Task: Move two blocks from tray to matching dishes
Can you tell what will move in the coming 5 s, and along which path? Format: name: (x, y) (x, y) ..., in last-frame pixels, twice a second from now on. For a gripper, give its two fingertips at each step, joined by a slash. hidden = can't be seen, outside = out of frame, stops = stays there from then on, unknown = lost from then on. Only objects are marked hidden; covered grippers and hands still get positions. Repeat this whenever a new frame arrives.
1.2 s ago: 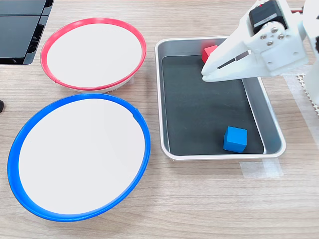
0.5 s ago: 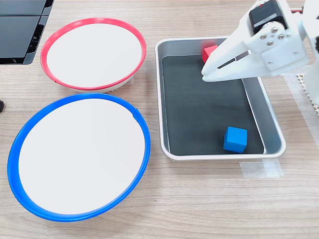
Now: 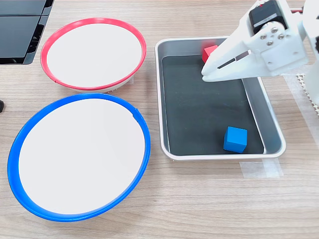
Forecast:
red cube: (212, 56) (212, 56) (212, 56) (197, 47) (157, 33) (98, 44) (98, 73) stops
blue cube: (235, 139) (235, 139) (235, 139) (235, 139) (235, 139) (235, 139) (235, 139) (235, 139) (235, 139) (239, 139) (237, 133)
white robot gripper: (202, 74)/(203, 80) (206, 65)/(211, 68) (209, 49)/(228, 43) (190, 45)/(211, 39) (146, 35)/(168, 32) (124, 44)/(141, 47) (183, 81)/(192, 81) (225, 114)/(243, 108) (213, 122)/(249, 122) (216, 137)/(255, 135) (218, 133)/(257, 131)

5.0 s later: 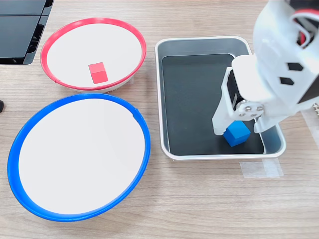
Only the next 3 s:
blue cube: (237, 133) (240, 129) (130, 154) (65, 169) (70, 169) (75, 170) (75, 170)
white robot gripper: (218, 133)/(257, 131) (228, 134)/(252, 130) (114, 142)/(148, 137) (72, 135)/(106, 131) (138, 106)/(155, 106) (203, 76)/(205, 82) (203, 76)/(205, 82)

